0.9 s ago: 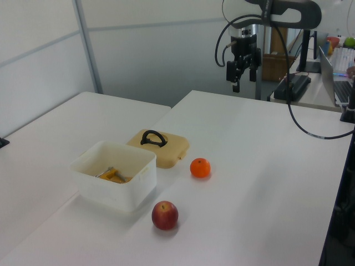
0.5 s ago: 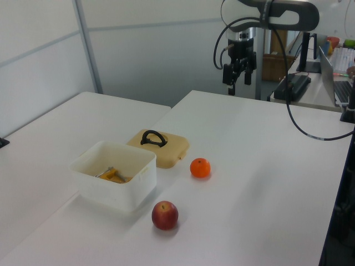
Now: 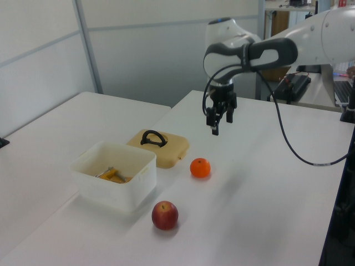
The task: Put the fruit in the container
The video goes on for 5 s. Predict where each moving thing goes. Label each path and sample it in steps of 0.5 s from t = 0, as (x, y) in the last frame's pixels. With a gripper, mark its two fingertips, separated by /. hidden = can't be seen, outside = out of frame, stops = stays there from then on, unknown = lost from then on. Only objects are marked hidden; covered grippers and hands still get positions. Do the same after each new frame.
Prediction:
orange: (200, 168) (200, 168) (200, 168) (198, 163) (188, 138) (156, 134) (138, 149) (138, 171) (139, 176) stops
gripper: (229, 123)/(216, 134) (214, 146)/(199, 160) (207, 158)/(191, 172) (205, 162)/(192, 173) (195, 134)/(180, 141) (165, 132)/(146, 134) (148, 148)/(127, 149) (149, 145)/(123, 150) (165, 164)/(145, 179) (173, 198)/(156, 217) (173, 207)/(156, 228)

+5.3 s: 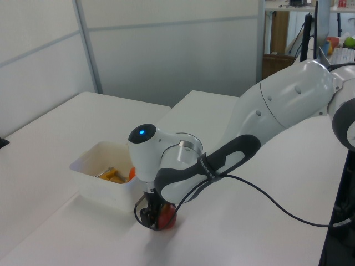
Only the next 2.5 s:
red apple: (164, 216) (148, 176) (138, 147) (121, 177) (116, 184) (124, 190)
gripper: (171, 209)/(156, 227) (157, 171)/(137, 184) (149, 146)/(126, 152) (146, 155)/(120, 159) (170, 143)/(149, 154) (205, 119)/(192, 133)

